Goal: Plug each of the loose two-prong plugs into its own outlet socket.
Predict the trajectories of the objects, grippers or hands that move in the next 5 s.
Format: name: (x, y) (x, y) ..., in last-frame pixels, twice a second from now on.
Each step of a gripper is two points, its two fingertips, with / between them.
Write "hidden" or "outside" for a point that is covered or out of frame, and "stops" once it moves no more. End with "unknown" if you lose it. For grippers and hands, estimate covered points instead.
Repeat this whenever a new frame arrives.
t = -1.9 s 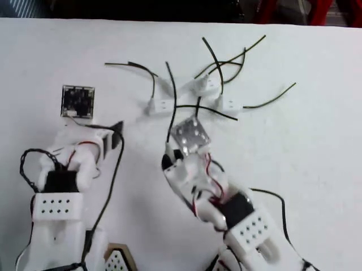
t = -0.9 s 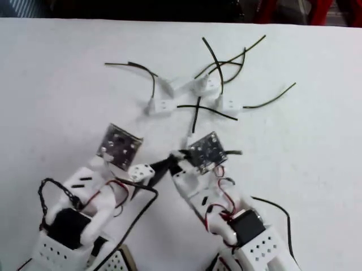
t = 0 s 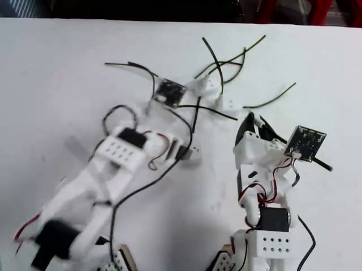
white outlet socket with black cord: (193, 148) (193, 148) (188, 149) (168, 154) (139, 159) (127, 154) (124, 154) (124, 153) (120, 151) stops
left gripper: (192, 153)/(184, 147) (208, 155)/(190, 142) (196, 153)/(181, 144) (175, 161)/(162, 149) (147, 169)/(133, 153) (140, 178)/(124, 150) (128, 170)/(118, 148) (125, 165)/(117, 147) (118, 157)/(112, 144) (118, 156)/(111, 144) (123, 159)/(114, 144)

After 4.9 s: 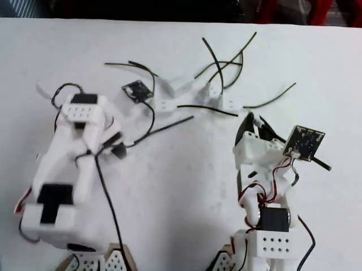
white two-prong plug with black cord: (257, 121) (257, 121) (257, 121) (257, 121) (257, 121) (233, 128) (203, 138) (182, 149) (158, 146) (154, 149) (149, 152)
white outlet socket with black cord: (119, 150) (123, 150) (153, 154) (152, 155) stops
left gripper: (123, 159)/(114, 144) (125, 159)/(117, 145) (154, 164)/(145, 148) (151, 151)/(143, 137) (149, 138)/(140, 126) (127, 136)/(120, 130) (101, 138)/(97, 138) (103, 149)/(101, 150) (106, 151)/(103, 152) (107, 155)/(105, 156) (109, 159)/(106, 160)
right gripper: (251, 112)/(260, 116) (251, 112)/(260, 116) (251, 112)/(260, 116) (251, 112)/(259, 116) (251, 112)/(259, 116) (226, 122)/(235, 123) (196, 134)/(205, 133) (175, 147)/(183, 143) (149, 144)/(159, 141) (145, 150)/(156, 145) (141, 156)/(154, 150)

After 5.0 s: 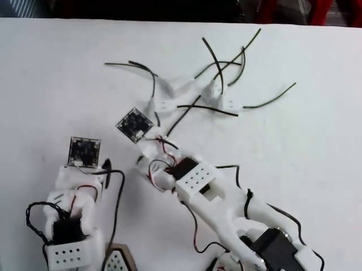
white two-prong plug with black cord: (149, 152) (150, 154) (150, 155) (150, 156) (151, 155) (159, 147) (169, 137) stops
white outlet socket with black cord: (150, 156) (151, 156) (152, 156) (152, 156) (154, 155) (164, 147) (176, 136) stops
white corded socket and plug pair: (213, 89) (213, 89) (213, 89) (213, 89) (213, 89) (221, 85) (233, 78) stops
left gripper: (109, 159)/(106, 160) (109, 159)/(106, 160) (109, 159)/(106, 160) (109, 159)/(106, 160) (109, 159)/(106, 160) (109, 159)/(106, 160) (109, 159)/(106, 160) (109, 159)/(106, 160) (110, 162)/(107, 163) (113, 169)/(110, 169) (116, 176)/(113, 176)
right gripper: (141, 156)/(154, 150) (142, 157)/(154, 151) (142, 158)/(155, 152) (143, 159)/(156, 153) (145, 158)/(157, 153) (153, 151)/(165, 145) (162, 140)/(176, 133) (174, 142)/(188, 136) (200, 153)/(209, 150) (205, 167)/(213, 165) (211, 181)/(217, 179)

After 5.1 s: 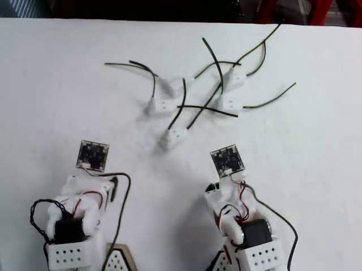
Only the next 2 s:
right gripper: (212, 184)/(218, 182) (212, 187)/(218, 185) (212, 190)/(218, 188) stops

